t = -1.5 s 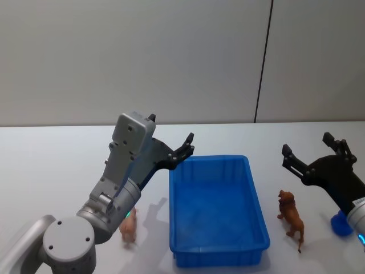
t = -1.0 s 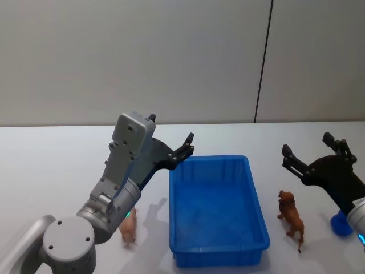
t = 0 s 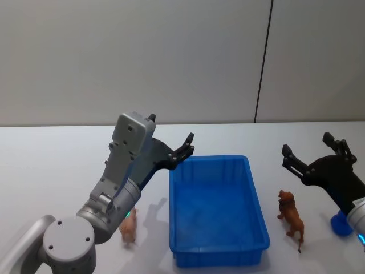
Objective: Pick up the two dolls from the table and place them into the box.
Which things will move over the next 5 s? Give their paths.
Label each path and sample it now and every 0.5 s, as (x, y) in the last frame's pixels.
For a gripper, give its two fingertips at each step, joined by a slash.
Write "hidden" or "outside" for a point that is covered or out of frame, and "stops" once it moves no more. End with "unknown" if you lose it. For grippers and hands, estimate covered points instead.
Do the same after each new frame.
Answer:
blue rubber duck: (343, 223) (343, 223) (343, 223) (343, 223) (343, 223) (343, 223) (343, 223) (344, 222) (346, 218) (348, 201) (332, 172)
robot's right gripper: (285, 150)/(323, 138) (285, 150)/(323, 138) (293, 152)/(332, 140) (338, 171)/outside outside (358, 217)/outside (338, 224)/outside (332, 227)/(361, 220) (335, 226)/(352, 221) (338, 206)/(352, 203) (328, 170)/(339, 167)

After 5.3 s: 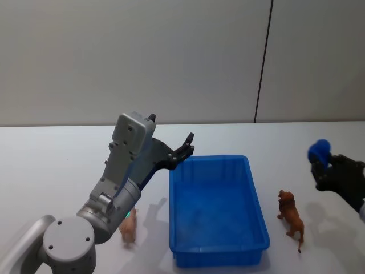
blue rubber duck: (319, 153) (272, 164) (232, 177) (219, 197) (207, 216) (198, 227) (196, 227) stops
robot's right gripper: (311, 158)/(320, 155) (268, 159)/(274, 157) (221, 184)/(227, 180) (196, 199)/(214, 186) (196, 198)/(223, 178) (241, 177)/(272, 160) (286, 188)/(321, 175) (305, 207)/(340, 196) (299, 217)/(333, 208) (285, 221)/(317, 212) (278, 226)/(309, 216)

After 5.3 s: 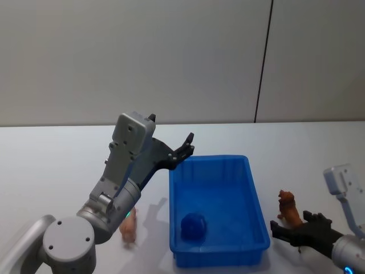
brown toy lion: (291, 216) (291, 216) (291, 212) (293, 202) (293, 172) (269, 156) (236, 166) (224, 220) (224, 233) (226, 236) (228, 237)
robot's right gripper: (272, 226)/(303, 216) (271, 227)/(297, 218) (276, 225)/(289, 221) (287, 212)/(296, 208) (287, 180)/(297, 176) (259, 165)/(268, 160) (220, 170)/(227, 166) (181, 180)/(198, 170) (170, 184)/(193, 170) (203, 181)/(225, 168) (235, 165)/(258, 150)

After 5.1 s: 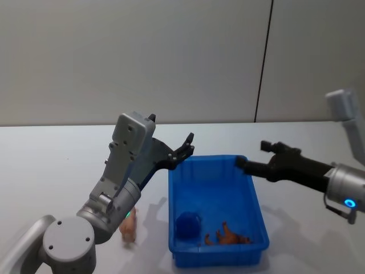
pink toy pig: (128, 220) (128, 220) (128, 220) (128, 220) (128, 220) (128, 220) (128, 220) (128, 219) (127, 218) (127, 213) (134, 186)
robot's left gripper: (153, 115)/(190, 134) (153, 115)/(189, 134) (153, 115)/(190, 134) (144, 126)/(180, 144) (125, 158)/(160, 173) (115, 193)/(150, 205) (115, 214)/(148, 221) (114, 216)/(144, 221) (119, 217)/(137, 220) (120, 215)/(137, 218) (127, 185)/(144, 189)
robot's right gripper: (239, 162)/(263, 147) (276, 141)/(303, 126) (320, 134)/(354, 123) (357, 135)/outside outside outside stops

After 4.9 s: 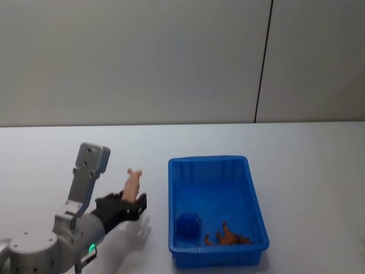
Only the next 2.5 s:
brown toy lion: (228, 237) (228, 237) (228, 237) (226, 237) (220, 237) (220, 237)
pink toy pig: (131, 191) (150, 156) (182, 148) (209, 172) (221, 208) (221, 208)
robot's left gripper: (126, 190)/(142, 193) (147, 156)/(163, 162) (179, 150)/(194, 157) (206, 166)/(223, 176) (209, 168)/(235, 185) (198, 153)/(226, 170)

